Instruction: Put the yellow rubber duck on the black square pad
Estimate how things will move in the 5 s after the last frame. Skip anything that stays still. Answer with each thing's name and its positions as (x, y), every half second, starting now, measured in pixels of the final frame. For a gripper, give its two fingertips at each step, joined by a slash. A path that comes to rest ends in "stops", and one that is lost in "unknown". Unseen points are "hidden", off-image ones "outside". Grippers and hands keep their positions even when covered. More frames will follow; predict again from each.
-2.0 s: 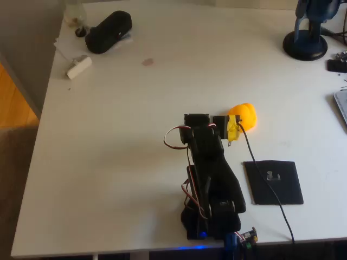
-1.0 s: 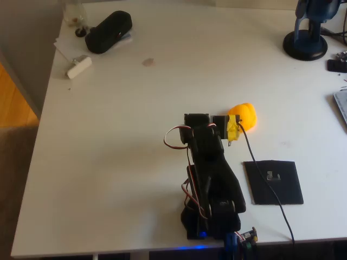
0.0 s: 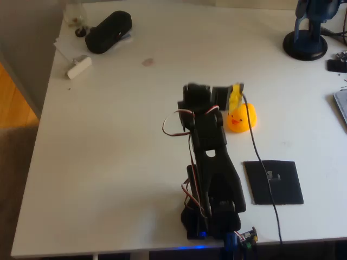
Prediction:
gripper: (189, 89)/(189, 89) (207, 54)/(207, 54) (260, 84)/(260, 84) (258, 115)/(258, 115) (266, 117)/(253, 107) (269, 119)/(250, 105) (249, 109)/(231, 96) (251, 116)/(235, 102) (255, 123)/(239, 108) (253, 127)/(239, 114) (254, 126)/(246, 118)

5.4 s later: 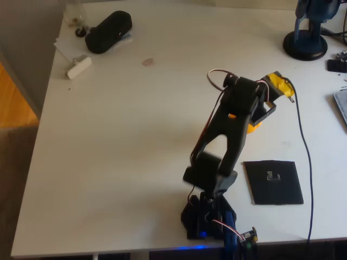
yellow rubber duck: (245, 117) (261, 135) (269, 149) (275, 163) (281, 177) stops
gripper: (250, 120)/(242, 112) (256, 136)/(250, 126) (276, 170)/(276, 159) (290, 185)/(291, 175) (279, 183)/(279, 173) (275, 184)/(276, 168) (280, 181)/(281, 158) (267, 169)/(266, 144) (240, 131)/(224, 112) (212, 109)/(204, 97) (210, 104)/(210, 104)

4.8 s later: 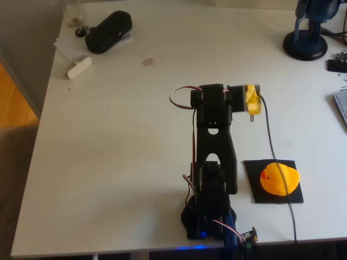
gripper: (210, 107)/(209, 106) (208, 122)/(208, 121) (206, 128)/(206, 128) (203, 128)/(203, 128) stops

